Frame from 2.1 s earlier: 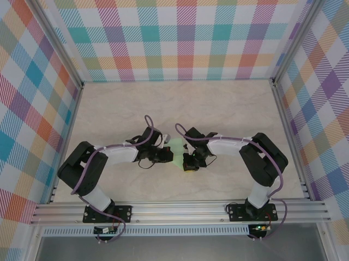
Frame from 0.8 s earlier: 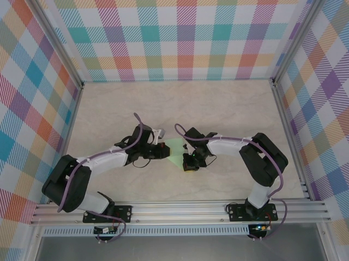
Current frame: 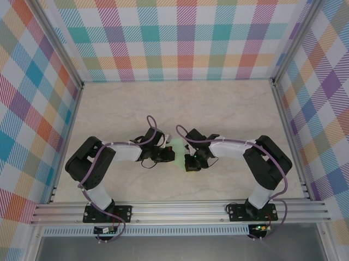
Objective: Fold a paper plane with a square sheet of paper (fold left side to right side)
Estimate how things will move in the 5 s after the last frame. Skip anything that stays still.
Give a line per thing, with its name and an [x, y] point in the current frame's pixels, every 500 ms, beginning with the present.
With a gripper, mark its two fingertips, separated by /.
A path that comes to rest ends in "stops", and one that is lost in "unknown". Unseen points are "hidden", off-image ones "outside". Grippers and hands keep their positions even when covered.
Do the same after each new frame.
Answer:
robot's left gripper: [175, 158]/[175, 158] [175, 158]/[175, 158] [175, 158]/[175, 158] [175, 158]/[175, 158] [175, 158]/[175, 158] [169, 143]/[176, 143] [157, 152]/[166, 149] [157, 153]/[166, 149] [156, 153]/[165, 150] [158, 155]/[166, 151] [163, 156]/[172, 152]
robot's right gripper: [188, 170]/[188, 170] [182, 166]/[182, 166] [178, 167]/[178, 167] [180, 167]/[180, 167] [191, 173]/[191, 173] [186, 162]/[198, 160] [181, 157]/[191, 155] [179, 154]/[186, 153] [180, 156]/[183, 156] [184, 155]/[184, 155] [185, 154]/[185, 154]

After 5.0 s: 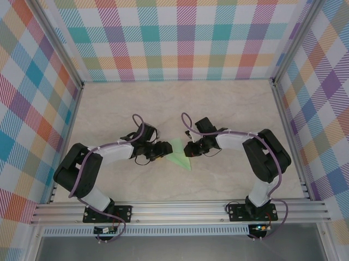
robot's left gripper: [163, 156]/[172, 152] [171, 153]/[174, 151] [172, 153]/[175, 152] [173, 149]/[176, 148] [174, 147]/[177, 145] [174, 146]/[178, 144] [170, 144]/[177, 141] [158, 145]/[166, 140] [159, 152]/[164, 149] [168, 153]/[172, 151] [171, 153]/[176, 151]
robot's right gripper: [185, 154]/[185, 154] [184, 154]/[186, 154] [188, 152]/[196, 149] [180, 169]/[189, 162] [179, 167]/[186, 160] [181, 166]/[185, 162] [183, 166]/[184, 165] stops

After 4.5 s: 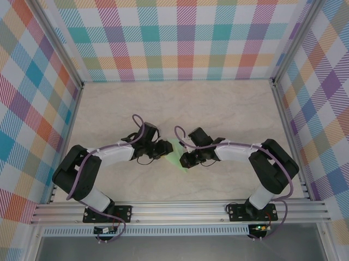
robot's right gripper: [181, 164]/[182, 163] [182, 165]/[182, 164] [182, 165]/[183, 165] [182, 166]/[183, 165] [182, 166]/[183, 166] [182, 166]/[183, 166] [180, 165]/[183, 164] [182, 155]/[187, 155] [180, 153]/[184, 153] stops

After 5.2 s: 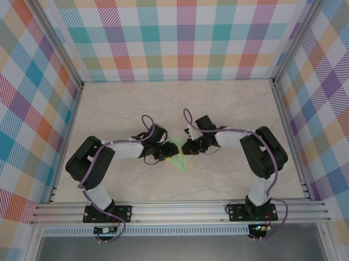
robot's left gripper: [171, 156]/[177, 153] [171, 156]/[177, 153] [171, 156]/[177, 153] [171, 156]/[177, 153] [177, 145]/[178, 144] [178, 147]/[179, 146] stops
robot's right gripper: [182, 153]/[182, 153] [182, 153]/[183, 153] [183, 153]/[183, 153] [183, 154]/[184, 154] [183, 154]/[184, 154] [183, 155]/[183, 155] [182, 154]/[185, 154] [180, 154]/[184, 154] [176, 164]/[180, 164] [179, 166]/[183, 165] [180, 166]/[184, 166]

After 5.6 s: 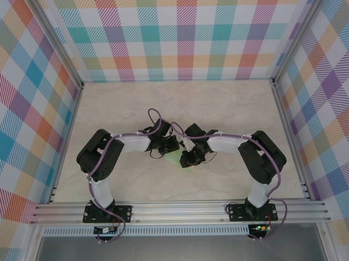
robot's left gripper: [177, 148]/[177, 148] [176, 148]/[177, 148] [176, 148]/[177, 148] [176, 148]/[177, 148] [176, 148]/[177, 148] [176, 148]/[176, 148] [176, 148]/[176, 148] [176, 148]/[176, 148] [176, 148]/[176, 148] [174, 150]/[175, 149] [184, 153]/[184, 153]
robot's right gripper: [183, 167]/[186, 166] [181, 165]/[183, 164] [179, 164]/[182, 164] [183, 163]/[185, 163] [178, 165]/[179, 165] [181, 167]/[183, 167] [185, 165]/[186, 166] [192, 167]/[194, 167] [188, 161]/[188, 161] [189, 164]/[189, 164] [189, 164]/[189, 164]

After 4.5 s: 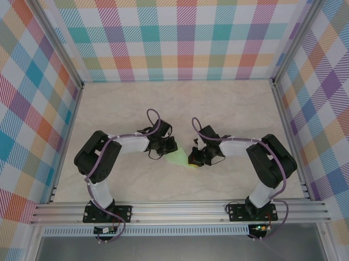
robot's left gripper: [174, 149]/[175, 149] [183, 152]/[183, 152] [187, 155]/[187, 155] [185, 158]/[185, 158] [181, 156]/[181, 156] [164, 146]/[164, 146] [153, 137]/[153, 137] [174, 150]/[174, 150] stops
robot's right gripper: [189, 164]/[189, 164] [189, 164]/[189, 164] [189, 164]/[189, 164] [190, 164]/[190, 164] [190, 164]/[190, 164] [190, 164]/[190, 164] [190, 164]/[190, 164] [190, 164]/[190, 164] [193, 165]/[193, 165] [181, 158]/[181, 158] [186, 162]/[186, 162]

